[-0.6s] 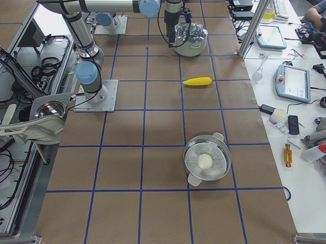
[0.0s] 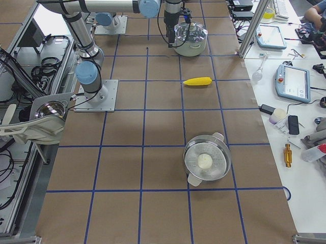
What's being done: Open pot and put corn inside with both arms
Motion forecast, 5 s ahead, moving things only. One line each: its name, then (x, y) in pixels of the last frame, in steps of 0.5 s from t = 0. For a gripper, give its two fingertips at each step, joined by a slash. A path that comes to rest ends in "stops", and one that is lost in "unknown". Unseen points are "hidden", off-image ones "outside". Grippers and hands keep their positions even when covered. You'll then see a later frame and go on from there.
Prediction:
left gripper: outside outside outside outside outside outside outside (194, 18)/(194, 16) (193, 20)/(193, 18) (193, 23)/(193, 20) (193, 26)/(193, 23)
right gripper: (171, 47)/(171, 43) (171, 47)/(171, 43) (171, 47)/(171, 43) (171, 47)/(171, 43) (171, 47)/(171, 43) (173, 50)/(173, 45) (181, 58)/(181, 53) (189, 66)/(189, 61) (192, 72)/(192, 67) (195, 78)/(194, 73) (197, 84)/(197, 78)

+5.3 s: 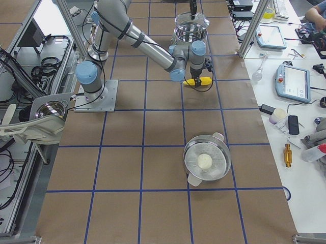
yellow corn cob: (198, 81) (201, 69) (204, 56) (199, 35) (193, 27) (189, 28) (188, 35) (189, 37) stops
glass pot lid: (192, 21) (186, 13) (181, 5) (178, 8) (177, 13) (177, 15) stops
left gripper: (193, 19)/(193, 16) outside outside (178, 8)/(178, 6) (177, 10)/(177, 8) (177, 13)/(177, 10) (176, 14)/(176, 11) outside outside outside outside
right gripper: (198, 85)/(197, 80) (199, 72)/(199, 67) (201, 59)/(201, 54) (196, 37)/(196, 33) (190, 29)/(190, 25) (187, 31)/(187, 26) (185, 34)/(185, 29) (186, 35)/(186, 30) (187, 36)/(187, 31) (188, 37)/(188, 32) (182, 39)/(182, 35)

